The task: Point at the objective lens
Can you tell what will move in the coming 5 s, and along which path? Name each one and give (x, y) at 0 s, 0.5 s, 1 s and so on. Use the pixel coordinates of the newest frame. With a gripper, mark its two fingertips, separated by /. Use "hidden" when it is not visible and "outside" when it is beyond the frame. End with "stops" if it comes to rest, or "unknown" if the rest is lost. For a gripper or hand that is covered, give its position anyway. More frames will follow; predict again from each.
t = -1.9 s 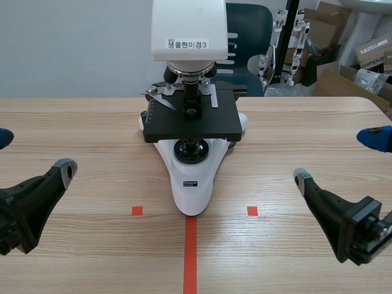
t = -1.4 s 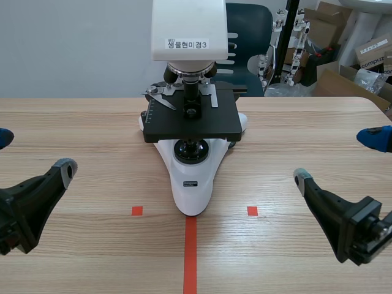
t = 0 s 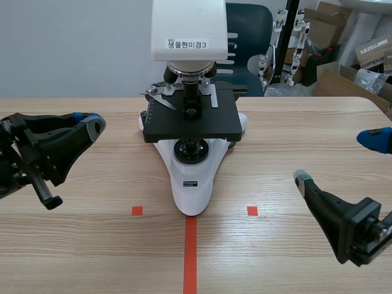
robot's left gripper: (99, 121)/(99, 121) (118, 128)/(118, 128) (124, 115)/(124, 115) (133, 126)/(133, 126) (121, 133)/(121, 133) (117, 126)/(117, 126) (115, 123)/(115, 123) stops

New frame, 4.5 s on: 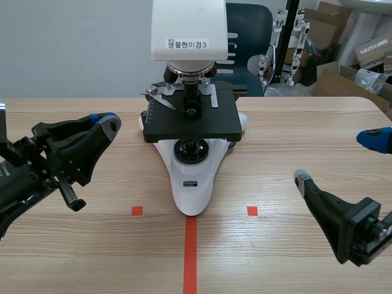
robot's left gripper: (113, 120)/(113, 120) (113, 120)/(113, 120) (113, 120)/(113, 120) (113, 120)/(113, 120) (113, 120)/(113, 120) (113, 120)/(113, 120) (96, 103)/(126, 131) (58, 118)/(89, 155) outside/(25, 169) outside/(51, 171) (4, 89)/(63, 134)

